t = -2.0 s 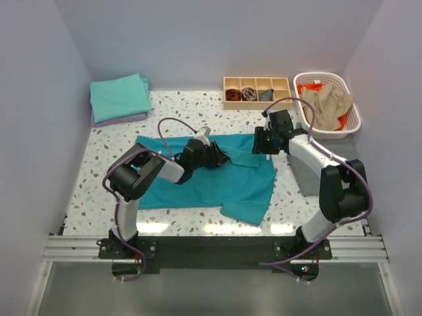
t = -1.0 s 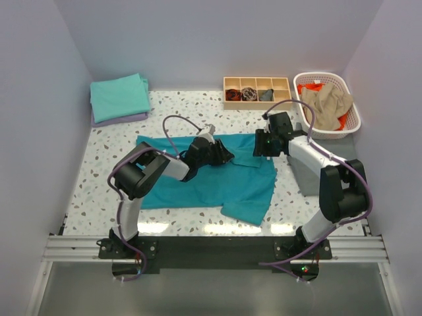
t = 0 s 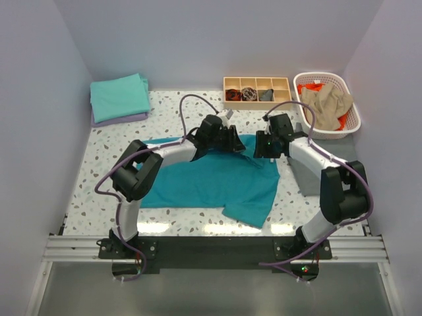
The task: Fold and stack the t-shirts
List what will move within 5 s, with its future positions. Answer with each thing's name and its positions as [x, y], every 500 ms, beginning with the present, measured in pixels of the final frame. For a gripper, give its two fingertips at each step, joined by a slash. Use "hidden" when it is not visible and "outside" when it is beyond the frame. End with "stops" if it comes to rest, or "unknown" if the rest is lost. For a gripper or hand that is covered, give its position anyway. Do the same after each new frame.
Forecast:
robot's left gripper: [239, 148]/[245, 148] [219, 154]/[236, 155] [188, 153]/[208, 154] [150, 160]/[170, 155] [142, 162]/[161, 155] [143, 160]/[159, 154] [146, 157]/[149, 156] [141, 155]/[142, 154] [134, 155]/[144, 151] [136, 139]/[153, 132] [156, 146]/[171, 141]
robot's right gripper: [254, 156]/[264, 156] [256, 153]/[265, 153] [254, 152]/[263, 152] [253, 152]/[262, 153] [251, 156]/[260, 157] [251, 156]/[260, 157] [254, 159]/[263, 160] [259, 160]/[268, 160] [266, 160]/[275, 159] [262, 148]/[271, 148] [251, 152]/[260, 153]

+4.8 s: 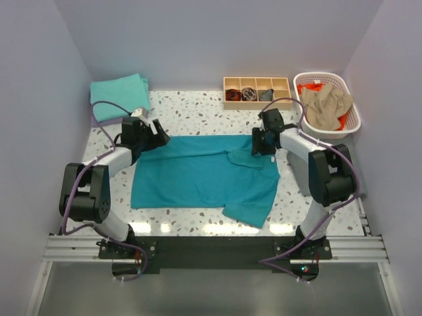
teal t-shirt: [210, 175] [210, 170] [209, 166] [209, 165] [209, 165] [209, 165] [208, 164] [206, 162] [204, 160] stops
robot's left gripper: [154, 143]/[169, 138] [155, 144]/[170, 139] [155, 138]/[170, 133] [150, 132]/[168, 126] [147, 162]/[165, 157] [142, 180]/[160, 173] [138, 183]/[157, 174] stops
robot's right gripper: [252, 153]/[261, 154] [252, 147]/[261, 148] [251, 140]/[260, 141] [259, 133]/[272, 134] [266, 188]/[278, 192] [257, 211]/[268, 215] [254, 207]/[254, 207] [249, 186]/[250, 186] [251, 168]/[252, 169] [249, 159]/[264, 159] [229, 177]/[241, 179]

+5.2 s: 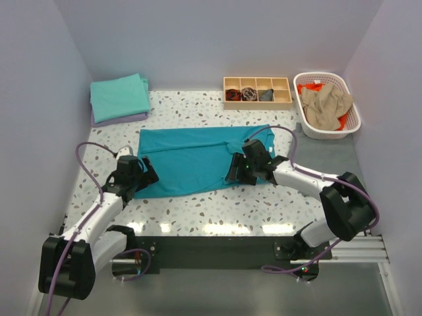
robot's left gripper: [136, 184]/[155, 175] [136, 185]/[156, 176] [136, 185]/[156, 176] [135, 186]/[155, 177] [131, 197]/[151, 185] [134, 197]/[149, 186] [141, 191]/[146, 187] stops
robot's right gripper: [226, 179]/[238, 182] [228, 180]/[234, 181] [232, 166]/[234, 166] [234, 162]/[236, 163] [234, 161]/[239, 162] [238, 159]/[243, 159] [247, 161]/[255, 163] [248, 165]/[256, 167] [246, 163]/[252, 165] [248, 164]/[249, 164] [245, 163]/[255, 165]

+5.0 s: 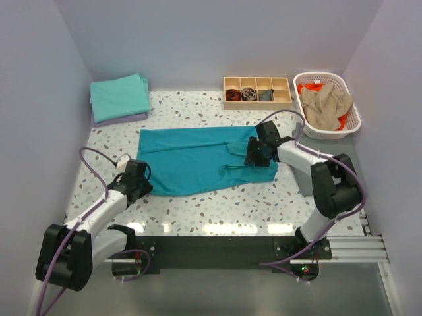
robot's left gripper: [143, 190]/[148, 187] [143, 189]/[148, 186] [143, 189]/[148, 186] [144, 189]/[147, 187] [145, 184]/[145, 184] [144, 183]/[144, 183] [144, 174]/[144, 174] [145, 167]/[145, 166] [135, 164]/[153, 159] [133, 156]/[154, 150] [154, 166]/[173, 163]
robot's right gripper: [245, 162]/[255, 164] [246, 162]/[252, 163] [249, 163]/[249, 163] [252, 157]/[252, 157] [264, 157]/[264, 157] [274, 167]/[274, 167] [273, 162]/[273, 162] [270, 153]/[270, 153] [266, 144]/[268, 144] [262, 134]/[271, 135] [259, 140]/[268, 141]

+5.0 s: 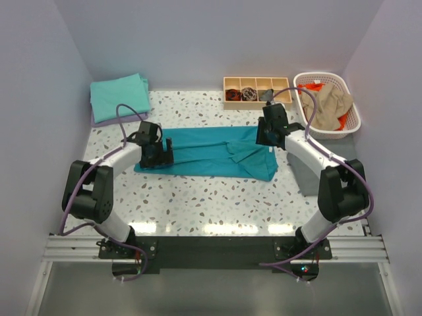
robot's left gripper: [154, 166]/[173, 163] [147, 161]/[167, 158] [148, 143]/[168, 141] [156, 155]/[175, 155] [162, 162]/[180, 162] [159, 160]/[177, 160] [152, 152]/[171, 151] [149, 142]/[169, 140] stops
robot's right gripper: [259, 140]/[268, 141] [258, 142]/[267, 143] [257, 143]/[265, 144] [256, 145]/[264, 146] [256, 145]/[264, 146] [256, 145]/[264, 146] [255, 146]/[264, 147] [245, 157]/[253, 158] [239, 155]/[247, 156] [242, 156]/[242, 156] [238, 145]/[238, 145]

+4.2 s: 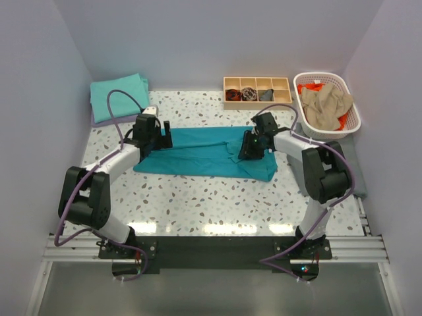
teal t-shirt: [208, 152] [208, 152] [208, 152] [208, 151] [208, 151] [208, 151] [208, 150] [211, 159] [214, 172] [216, 183] [216, 183]
robot's left gripper: [150, 143]/[170, 141] [150, 143]/[170, 142] [151, 145]/[170, 143] [151, 145]/[171, 144] [150, 143]/[171, 141] [160, 145]/[179, 144] [162, 152]/[181, 150] [183, 180]/[202, 179] [197, 215]/[216, 220] [188, 166]/[211, 171] [204, 170]/[223, 178]
robot's right gripper: [239, 157]/[246, 158] [240, 149]/[240, 149] [238, 146]/[238, 146] [234, 137]/[236, 137] [242, 131]/[251, 131] [247, 141]/[257, 141] [244, 138]/[253, 139] [232, 128]/[241, 128] [221, 133]/[230, 132] [239, 123]/[251, 121] [245, 147]/[255, 146]

